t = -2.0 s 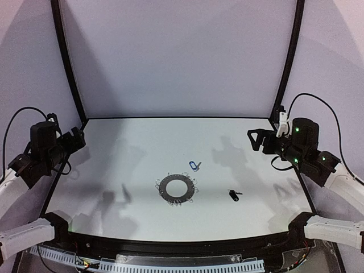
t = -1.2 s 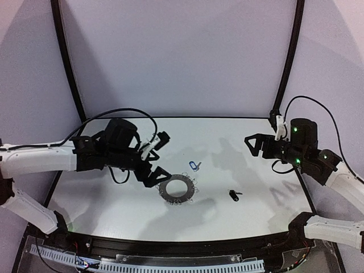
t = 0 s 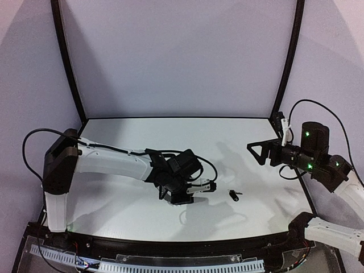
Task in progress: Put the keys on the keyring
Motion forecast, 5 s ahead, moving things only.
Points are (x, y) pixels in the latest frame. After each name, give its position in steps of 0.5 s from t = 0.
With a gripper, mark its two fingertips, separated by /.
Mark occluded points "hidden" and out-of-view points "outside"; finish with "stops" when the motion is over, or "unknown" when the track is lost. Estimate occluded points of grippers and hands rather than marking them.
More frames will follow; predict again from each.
metal ring disc with keyrings: (177, 189) (177, 189) (177, 189) (193, 185) (189, 177) (199, 187) (202, 185) (188, 180) (188, 184) (190, 179) (192, 174)
left gripper: (187, 197)/(192, 202) (186, 200)/(190, 204) (189, 201)/(191, 202) (193, 176)/(194, 177) (198, 162)/(198, 164) (198, 164)/(198, 166) (197, 161)/(197, 163) (197, 161)/(197, 163) (195, 160)/(196, 164) (182, 147)/(189, 168) (187, 152)/(192, 167)
right gripper: (248, 144)/(247, 147) (248, 144)/(247, 147) (249, 144)/(247, 147) (259, 143)/(246, 151) (238, 146)/(237, 162) (208, 150)/(214, 166) (200, 157)/(203, 167) (198, 159)/(199, 166) (197, 159)/(197, 162) (198, 156)/(198, 159) (194, 157)/(195, 160)

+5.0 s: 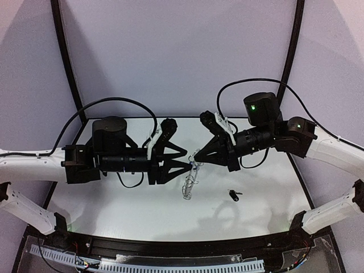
metal ring disc with keyrings: (192, 174) (195, 182) (195, 183) (193, 183) (190, 182) (192, 183) (189, 184) (183, 191) (183, 192) (180, 189) (177, 185)
left gripper: (187, 152)/(192, 167) (188, 157)/(191, 165) (189, 160)/(192, 167) (189, 160)/(191, 167) (189, 160)/(191, 167) (190, 164)/(191, 167) (188, 169)/(188, 171) (183, 178)/(183, 179) (182, 173)/(182, 176) (179, 171)/(179, 173) (177, 169)/(177, 171)
right gripper: (194, 157)/(195, 160) (193, 159)/(194, 162) (193, 161)/(193, 164) (192, 161)/(193, 164) (192, 162)/(192, 164) (191, 163)/(192, 165) (193, 159)/(193, 168) (204, 141)/(200, 168) (225, 140)/(210, 154) (230, 164)/(218, 173) (234, 188)/(227, 192)

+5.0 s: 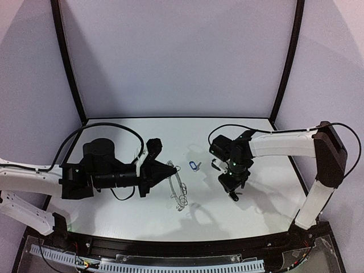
metal ring disc with keyrings: (177, 185) (178, 185) (178, 185) (177, 185) (172, 183) (172, 188) (176, 196) (179, 198) stops
key with black tag: (235, 195) (235, 194) (236, 193) (234, 191) (227, 183) (218, 181) (206, 179) (195, 179) (191, 181) (192, 183) (191, 184)
left gripper: (177, 169)/(177, 171) (177, 169)/(177, 171) (177, 169)/(177, 171) (176, 169)/(176, 171) (172, 167)/(172, 169) (171, 173)/(171, 175) (175, 178)/(175, 181) (178, 180)/(178, 182) (179, 180)/(179, 182) stops
right gripper: (234, 188)/(227, 192) (234, 189)/(228, 192) (233, 190)/(229, 193) (230, 189)/(228, 191) (221, 176)/(221, 178) (213, 172)/(213, 174) (200, 169)/(201, 172) (189, 170)/(190, 173) (185, 173)/(185, 175) (185, 175)/(185, 178) (183, 176)/(184, 179)

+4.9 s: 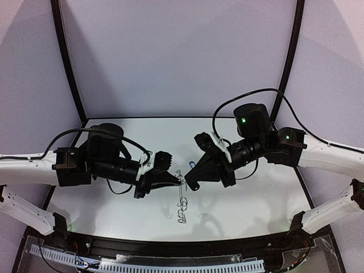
metal ring disc with keyrings: (181, 196) (179, 200) (176, 204) (177, 204) (177, 206) (177, 205) (180, 197) (174, 182) (179, 175) (182, 167) (181, 169)
key with black tag: (191, 183) (189, 186) (186, 188) (186, 190) (186, 191) (184, 191) (184, 181) (185, 168) (185, 159) (186, 152) (185, 152)
left gripper: (181, 181)/(181, 184) (179, 184)/(179, 187) (178, 188)/(178, 190) (178, 190)/(178, 192) (178, 192)/(178, 194) (176, 193)/(176, 195) (181, 176)/(176, 200) (169, 135)/(176, 171) (163, 137)/(176, 162) (164, 140)/(178, 156) (175, 145)/(181, 155)
right gripper: (184, 176)/(185, 178) (181, 178)/(182, 180) (178, 180)/(178, 183) (177, 183)/(177, 185) (177, 186)/(177, 188) (175, 187)/(176, 189) (175, 176)/(176, 178) (177, 162)/(177, 165) (178, 151)/(178, 153) (178, 142)/(179, 144) (178, 142)/(179, 144)

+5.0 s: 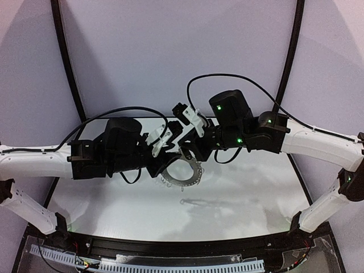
metal ring disc with keyrings: (181, 169) (180, 169) (180, 165) (177, 162) (174, 162) (171, 164) (167, 170) (177, 174) (180, 174) (177, 174) (181, 170)
key with black tag: (185, 152) (185, 152) (185, 153) (185, 153) (184, 154) (183, 156) (180, 163) (183, 163) (186, 159) (186, 157) (185, 156)
left gripper: (175, 145)/(181, 155) (177, 147)/(182, 155) (180, 150)/(182, 153) (180, 150)/(181, 152) (178, 152)/(179, 153) (176, 154)/(177, 157) (172, 162)/(173, 164) (170, 155)/(174, 162) (170, 147)/(176, 156) (174, 149)/(178, 157) (177, 153)/(180, 159)
right gripper: (178, 142)/(179, 144) (178, 142)/(178, 144) (177, 142)/(178, 144) (177, 142)/(177, 144) (177, 143)/(177, 146) (176, 146)/(177, 148) (174, 154)/(175, 156) (176, 154)/(177, 156) (179, 149)/(180, 152) (178, 148)/(179, 150) (177, 146)/(179, 148)

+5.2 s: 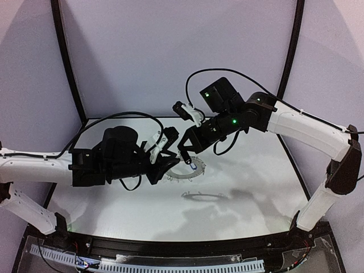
metal ring disc with keyrings: (184, 167) (179, 168) (181, 171) (182, 166) (179, 165) (180, 164) (183, 174) (185, 171) (191, 172) (189, 171) (188, 169)
left gripper: (177, 154)/(180, 160) (179, 155)/(182, 161) (179, 155)/(181, 160) (179, 154)/(181, 158) (178, 153)/(181, 156) (177, 151)/(179, 154) (173, 157)/(178, 165) (184, 159)/(186, 166) (186, 155)/(190, 163) (185, 154)/(187, 160) (182, 153)/(184, 157)

